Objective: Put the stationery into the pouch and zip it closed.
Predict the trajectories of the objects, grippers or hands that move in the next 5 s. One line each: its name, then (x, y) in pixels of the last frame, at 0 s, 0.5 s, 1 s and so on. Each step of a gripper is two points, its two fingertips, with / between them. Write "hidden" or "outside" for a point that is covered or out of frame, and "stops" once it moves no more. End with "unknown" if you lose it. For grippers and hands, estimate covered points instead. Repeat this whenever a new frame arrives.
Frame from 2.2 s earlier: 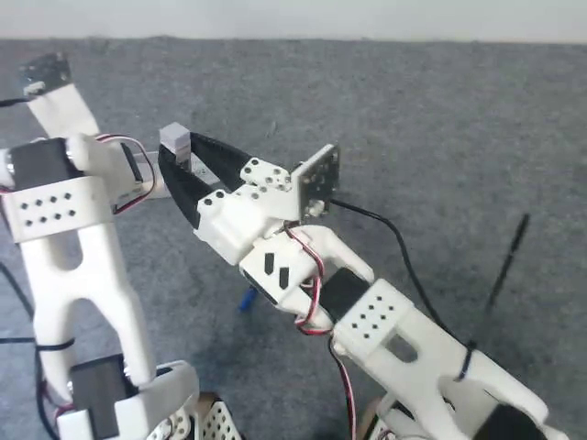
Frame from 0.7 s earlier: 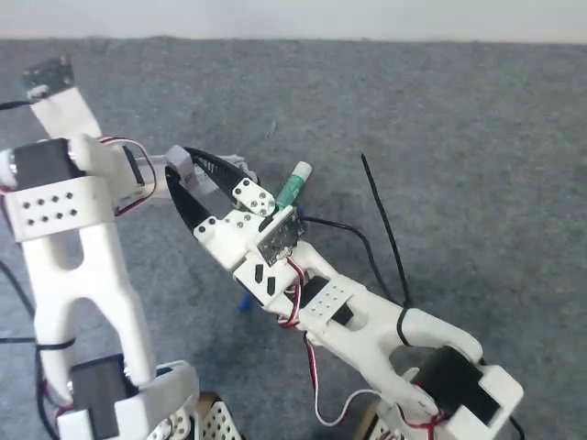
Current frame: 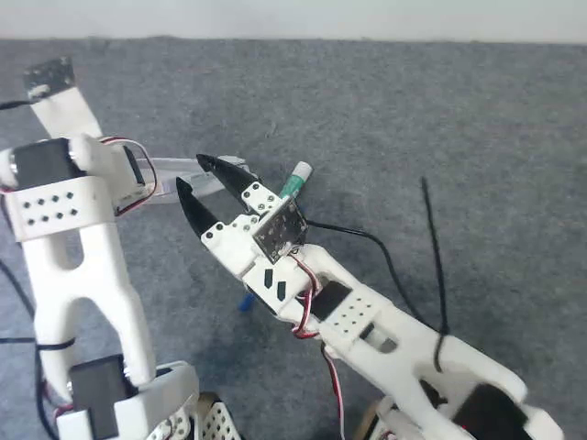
translucent white zipper pouch: (176, 181) (167, 182) (157, 183) (148, 184) (142, 185) (140, 184) (140, 184) (140, 184) (144, 183) (148, 182) (152, 181)
lavender rectangular stationery item: (169, 185) (161, 188) (153, 190) (145, 192) (139, 192) (138, 192) (138, 192) (138, 192) (140, 192) (142, 191) (145, 191)
beige pen: hidden hidden hidden (321, 299) (321, 299) (321, 299) (322, 300) (324, 297) (325, 288) (326, 280) (327, 271)
left gripper: (138, 187)/(136, 181) (128, 189)/(127, 183) (119, 190)/(117, 185) (110, 192)/(108, 186) (104, 192)/(102, 187) (103, 192)/(101, 187) (103, 192)/(101, 187) (103, 192)/(101, 187) (106, 191)/(105, 186) (110, 190)/(108, 185) (114, 189)/(112, 183)
right gripper: (177, 178)/(197, 156) (191, 192)/(210, 171) (233, 216)/(254, 197) (275, 241)/(296, 225) (293, 258)/(315, 245) (295, 266)/(316, 255) (298, 268)/(315, 258) (303, 265)/(313, 259) (304, 254)/(315, 248) (306, 244)/(318, 237) (307, 233)/(320, 226)

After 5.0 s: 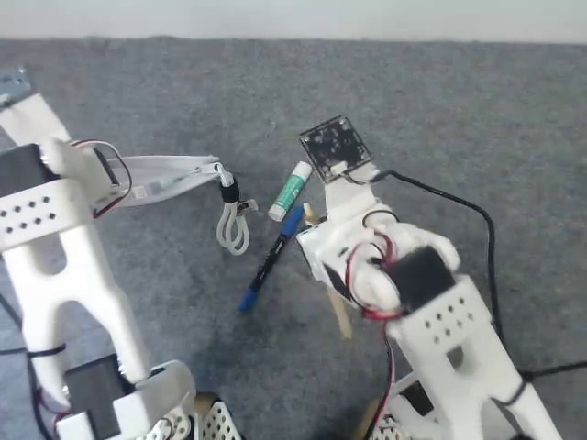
translucent white zipper pouch: (152, 181) (154, 180) (164, 177) (164, 177) (164, 177) (163, 177) (162, 178) (162, 179) (163, 183) stops
beige pen: (327, 271) (284, 267) (249, 233) (226, 190) (215, 157) (204, 150) (193, 143) (189, 163) (177, 188) (163, 196) (159, 192)
left gripper: (114, 189)/(112, 183) (116, 189)/(114, 183) (128, 187)/(127, 181) stops
right gripper: (307, 233)/(320, 226) (266, 228)/(283, 216) (237, 193)/(256, 184) (219, 151)/(243, 143) (216, 122)/(245, 112) (201, 118)/(227, 108) (186, 114)/(208, 105) (189, 146)/(207, 138) (187, 186)/(199, 176) (171, 200)/(185, 187) (174, 207)/(195, 184)

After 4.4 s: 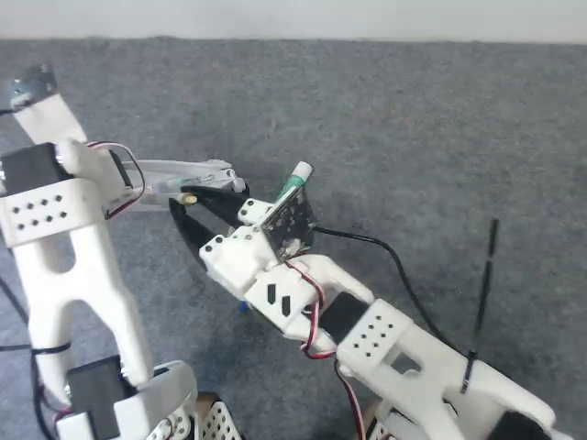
translucent white zipper pouch: (164, 185) (165, 184) (165, 183) (164, 182) (163, 182) (159, 181) (155, 181) stops
beige pen: (163, 196) (160, 193) (156, 190) (154, 188) (154, 187) (151, 188) (146, 189) stops
left gripper: (125, 190)/(123, 184) (125, 189)/(124, 184) (126, 189)/(124, 184) (126, 189)/(124, 184) (125, 190)/(123, 184) (121, 190)/(120, 184) (117, 190)/(115, 184) stops
right gripper: (171, 199)/(182, 188) (173, 205)/(193, 184) (176, 212)/(204, 181) (189, 220)/(221, 184) (216, 231)/(250, 199) (238, 232)/(270, 204) (258, 230)/(288, 207) (278, 227)/(306, 210) (276, 226)/(305, 212) (276, 227)/(304, 215) (277, 229)/(302, 219)

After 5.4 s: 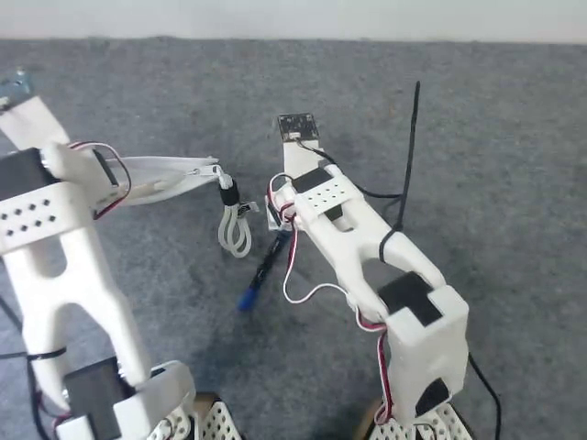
blue and black marker: (271, 259) (279, 263) (288, 266) (296, 269) (295, 270) (293, 288) (300, 287) (295, 270) (291, 260) (287, 245) (280, 221)
right gripper: (279, 231)/(300, 223) (283, 229)/(301, 223) (286, 227)/(302, 223) (290, 225)/(303, 224) (286, 225)/(300, 224) (283, 238)/(297, 236) (285, 231)/(303, 228) (280, 211)/(301, 206) (280, 202)/(303, 197) (280, 189)/(305, 184) (279, 167)/(305, 162)

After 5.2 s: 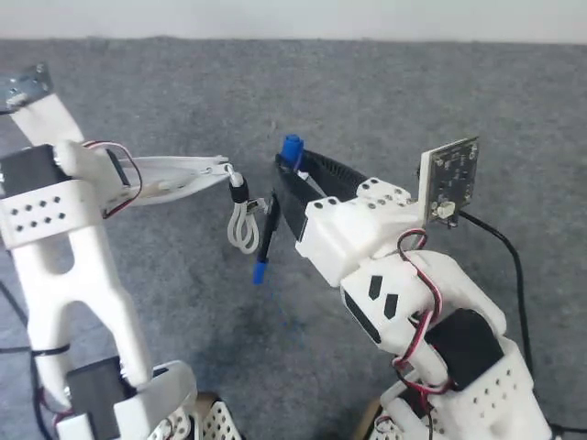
blue and black marker: (276, 209) (263, 166) (232, 151) (201, 135) (196, 133) (186, 160) (162, 187) (159, 188) (161, 186) (159, 187) (149, 189)
right gripper: (278, 157)/(304, 151) (274, 116)/(304, 112) (241, 102)/(268, 97) (207, 87)/(232, 81) (204, 87)/(227, 83) (201, 131)/(225, 126) (174, 184)/(193, 173) (168, 197)/(193, 172) (174, 198)/(203, 168) (197, 194)/(226, 167) (236, 184)/(266, 162)

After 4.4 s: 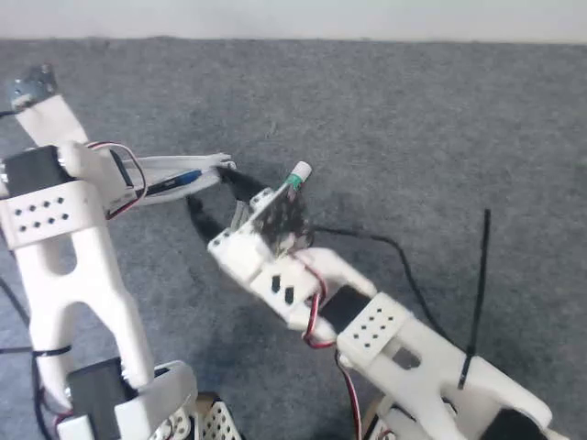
translucent white zipper pouch: (163, 180) (156, 180) (149, 181) stops
blue and black marker: (160, 186) (151, 189) (142, 191) stops
green and white glue stick: (288, 191) (288, 191) (288, 191) hidden hidden (288, 191) (288, 191) (291, 194) (293, 204) (301, 224) (306, 231)
left gripper: (127, 190)/(125, 184) (119, 190)/(117, 185) (111, 191)/(109, 185) stops
right gripper: (189, 196)/(217, 168) (228, 186)/(258, 163) (260, 176)/(292, 161) (268, 178)/(302, 168) (270, 186)/(304, 178) (275, 191)/(307, 184) (277, 194)/(307, 190) (280, 196)/(305, 194) (282, 208)/(304, 205) (292, 230)/(312, 225) (297, 234)/(316, 227)

